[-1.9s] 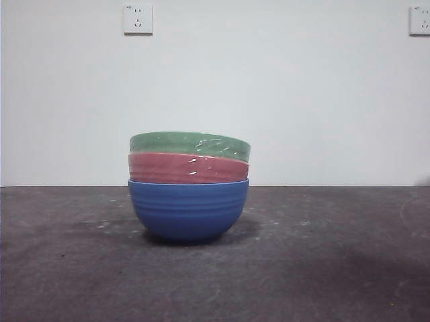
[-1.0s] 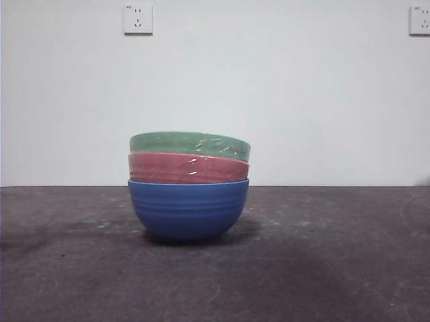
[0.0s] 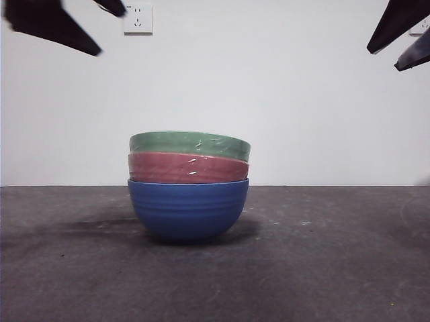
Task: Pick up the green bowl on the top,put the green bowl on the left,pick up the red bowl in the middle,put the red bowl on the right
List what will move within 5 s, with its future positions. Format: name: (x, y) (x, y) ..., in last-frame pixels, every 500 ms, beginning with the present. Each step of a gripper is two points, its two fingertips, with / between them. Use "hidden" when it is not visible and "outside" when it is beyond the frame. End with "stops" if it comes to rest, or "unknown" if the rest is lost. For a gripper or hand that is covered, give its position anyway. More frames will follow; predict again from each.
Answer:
green bowl: (189, 164) (189, 164) (186, 155) (158, 124) (75, 143) (32, 181) (47, 220) stops
red bowl: (188, 185) (188, 185) (188, 185) (187, 185) (187, 185) (186, 186) (186, 186) (186, 186) (186, 186) (186, 186) (202, 171)
left gripper: (99, 53)/(123, 14) (155, 120)/(176, 113) (188, 137)/(194, 142) (174, 101)/(181, 105) (102, 122)/(108, 126) (63, 162)/(70, 166) (61, 199)/(79, 206) (48, 87)/(81, 75) outside outside outside
right gripper: (370, 51)/(397, 68) (370, 51)/(397, 68) (370, 51)/(397, 68) (370, 51)/(397, 68) (371, 51)/(397, 68) (369, 49)/(395, 65) (363, 41)/(389, 58) (279, 29)/(302, 51) (167, 118)/(193, 126) (159, 170)/(168, 167) (167, 153)/(173, 149)

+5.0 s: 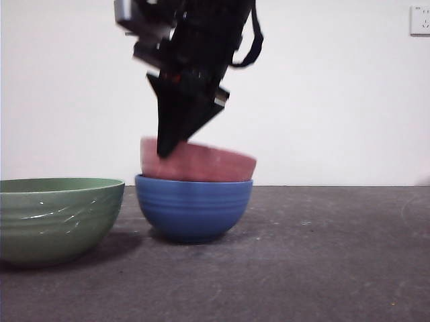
red bowl: (197, 174) (323, 97) (338, 163) (321, 207) (318, 213) stops
right gripper: (162, 156)/(169, 152) (280, 82)/(287, 77) (286, 147)/(293, 143) (264, 182)/(290, 177) outside outside outside outside outside outside outside

